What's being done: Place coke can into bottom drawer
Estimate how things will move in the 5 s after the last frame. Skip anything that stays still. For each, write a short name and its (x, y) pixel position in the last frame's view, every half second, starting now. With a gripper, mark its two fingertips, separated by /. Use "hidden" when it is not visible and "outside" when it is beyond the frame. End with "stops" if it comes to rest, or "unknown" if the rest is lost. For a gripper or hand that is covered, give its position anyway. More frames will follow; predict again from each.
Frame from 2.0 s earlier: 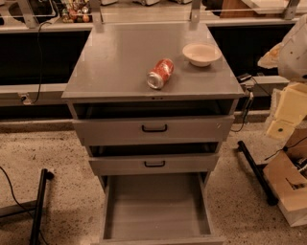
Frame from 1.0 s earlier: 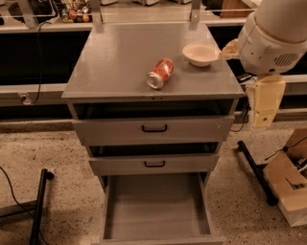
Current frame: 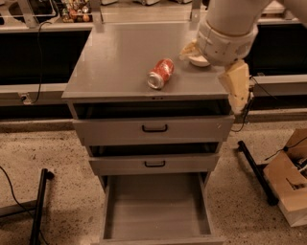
red coke can: (160, 74) (160, 74) (160, 74) (160, 74) (160, 74) (159, 74) (159, 73) (162, 71) (169, 66) (188, 67) (213, 92)
robot gripper with yellow fingers: (180, 57)/(237, 113) (156, 55)/(218, 94) (139, 63)/(203, 82) (132, 67)/(192, 80) (130, 67)/(185, 78) (133, 67)/(179, 78) (144, 70)/(170, 79) (150, 67)/(173, 77) (158, 60)/(180, 73) (178, 59)/(198, 79) (204, 85)/(219, 108)

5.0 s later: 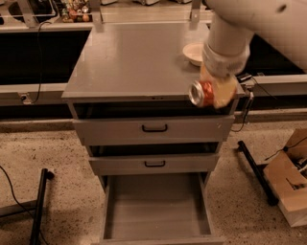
red coke can: (213, 92) (212, 105) (208, 119) (202, 134) (200, 138) (193, 164) (190, 179) (189, 183) (188, 192) (187, 196) (184, 193)
robot gripper with yellow fingers: (204, 85)/(219, 108) (205, 96)/(218, 119) (201, 112)/(210, 133) (196, 129)/(201, 148) (194, 133)/(198, 152) (188, 159)/(192, 176) (185, 174)/(189, 191) (184, 177)/(188, 195) (184, 186)/(189, 203) (183, 190)/(188, 207) (179, 188)/(185, 204)

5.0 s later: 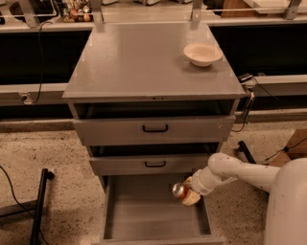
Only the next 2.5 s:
red coke can: (184, 193) (178, 196) (176, 199) (175, 201) stops
robot gripper with yellow fingers: (179, 188)/(185, 204) (175, 190)/(180, 206) (173, 193)/(177, 208) (172, 195)/(176, 210) stops

